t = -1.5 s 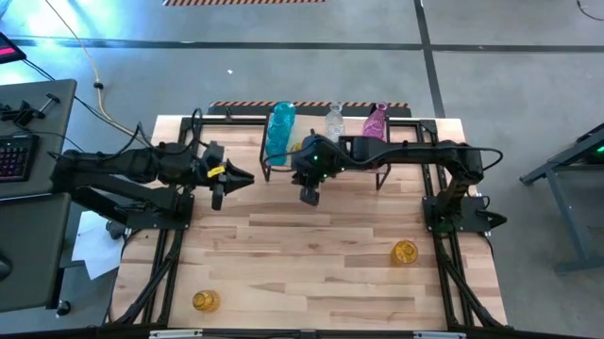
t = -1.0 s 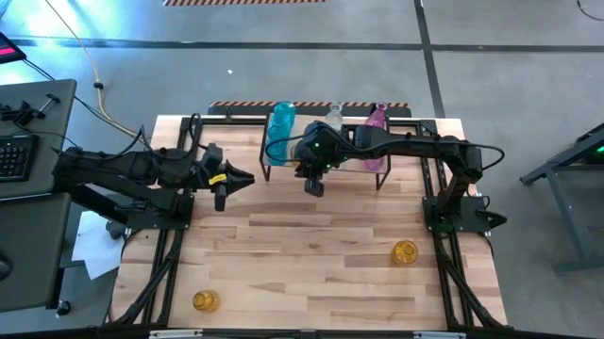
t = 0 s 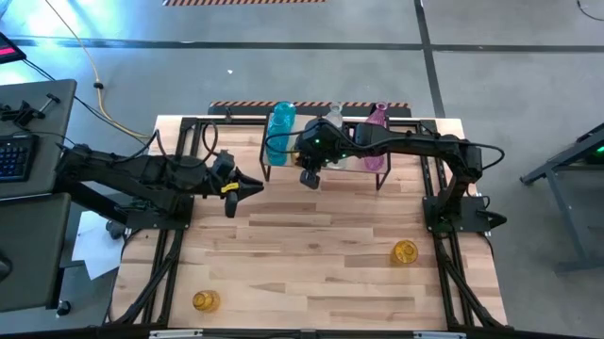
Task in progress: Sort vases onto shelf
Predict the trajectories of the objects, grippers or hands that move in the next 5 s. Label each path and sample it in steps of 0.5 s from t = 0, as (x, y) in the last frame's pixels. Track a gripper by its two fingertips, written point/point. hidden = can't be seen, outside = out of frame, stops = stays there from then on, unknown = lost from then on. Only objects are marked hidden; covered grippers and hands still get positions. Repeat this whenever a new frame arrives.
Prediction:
small amber glass vase: (300, 154) (301, 151) (301, 147) (302, 142) (302, 138) (302, 136) (302, 132) (302, 130) (303, 128) (305, 123) (307, 120)
robot's right gripper: (297, 164)/(298, 161) (298, 159)/(299, 155) (299, 152)/(301, 149) (301, 144)/(303, 141) (302, 142)/(304, 139) (295, 141)/(297, 138) (296, 140)/(298, 137) (299, 134)/(302, 132) (302, 132)/(305, 130) (305, 127)/(307, 124) (308, 121)/(311, 119)

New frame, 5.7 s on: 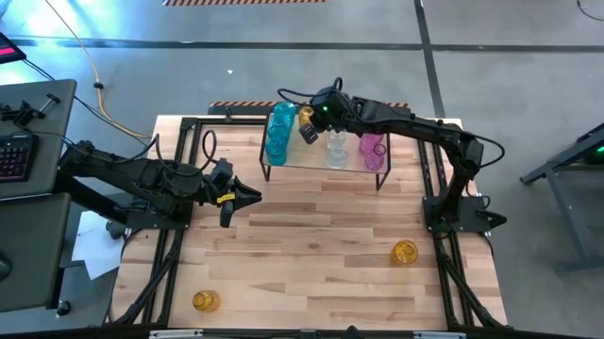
robot's left gripper: (262, 195)/(262, 199) (261, 198)/(261, 201) (261, 200)/(261, 204) (259, 209)/(259, 213) stops
robot's right gripper: (311, 117)/(313, 115) (312, 115)/(315, 113) (307, 122)/(310, 120) (329, 195)/(331, 192) (382, 242)/(385, 239) (390, 260)/(392, 257) (397, 259)/(399, 256) (404, 252)/(406, 248) (399, 260)/(407, 249) (398, 259)/(407, 248) (375, 259)/(384, 250)

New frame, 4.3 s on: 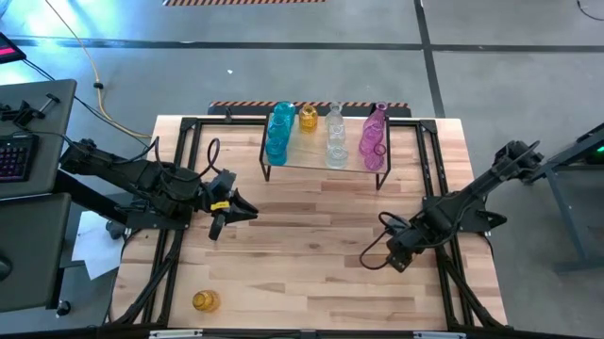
small amber glass vase: hidden hidden hidden (359, 238) (355, 237) (339, 229) (312, 209) (312, 188) (311, 166) (310, 154) (308, 154)
robot's left gripper: (258, 213)/(258, 217) (258, 213)/(258, 217) (258, 213)/(258, 217) (258, 214)/(258, 217) (259, 214)/(258, 217) (259, 213)/(258, 217) (259, 213)/(258, 217) (273, 207)/(274, 211) (303, 191)/(304, 195) (310, 183)/(312, 186) (310, 173)/(311, 176)
robot's right gripper: (398, 259)/(407, 249) (385, 263)/(394, 253) (359, 249)/(368, 241) (356, 247)/(362, 241) (358, 243)/(358, 243) (340, 238)/(341, 238) (314, 217)/(315, 216) (315, 180)/(315, 178) (314, 168)/(314, 167) (314, 160)/(315, 159) (312, 161)/(312, 160)

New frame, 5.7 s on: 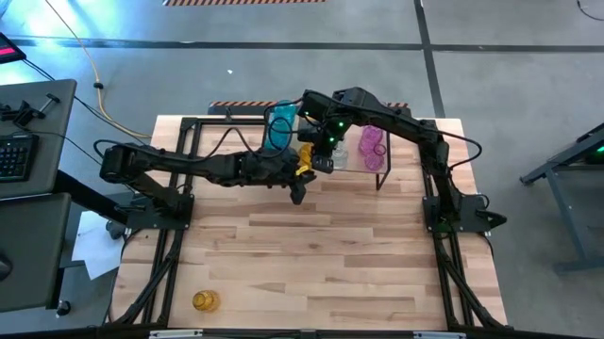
robot's right gripper: (312, 161)/(313, 160) (314, 162)/(315, 161) (316, 159)/(317, 158) (317, 159)/(317, 158) (316, 160)/(317, 157) (315, 160)/(316, 157) (313, 157)/(313, 154) (312, 155)/(312, 151) (306, 150)/(307, 145) (307, 146)/(308, 141) (308, 141)/(309, 136)

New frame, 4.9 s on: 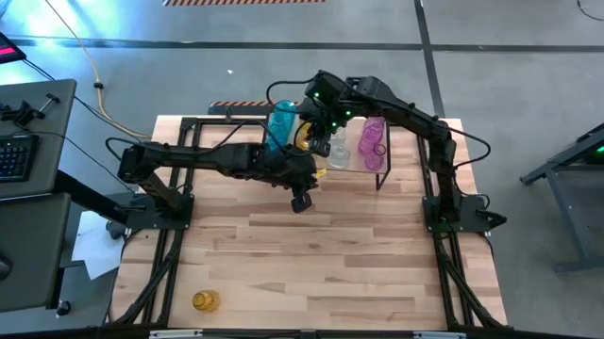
robot's left gripper: (317, 181)/(318, 185) (291, 161)/(292, 165) (255, 166)/(256, 170) (242, 166)/(243, 170) stops
robot's right gripper: (307, 141)/(308, 136) (307, 150)/(307, 147) (312, 159)/(312, 159) (315, 165)/(315, 165) (305, 166)/(305, 166) (307, 157)/(307, 157) (307, 153)/(307, 153) (306, 147)/(306, 147) (307, 144)/(307, 144) (304, 148)/(304, 148) (315, 149)/(315, 149)

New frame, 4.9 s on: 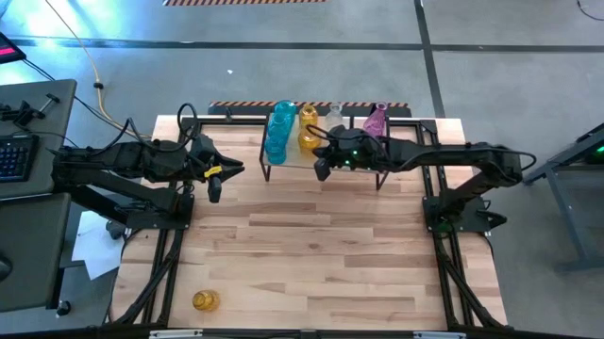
robot's left gripper: (244, 164)/(245, 168) (244, 164)/(245, 168) (245, 164)/(246, 167) (246, 162)/(247, 166) (251, 167)/(252, 170) (254, 168)/(255, 172) stops
robot's right gripper: (312, 151)/(312, 151) (316, 144)/(316, 144) (316, 144)/(316, 144) (313, 143)/(313, 143) (312, 142)/(312, 142) (311, 141)/(311, 141) (311, 140)/(311, 140) (311, 134)/(311, 134) (306, 140)/(306, 140) (305, 151)/(305, 151) (299, 160)/(299, 160)

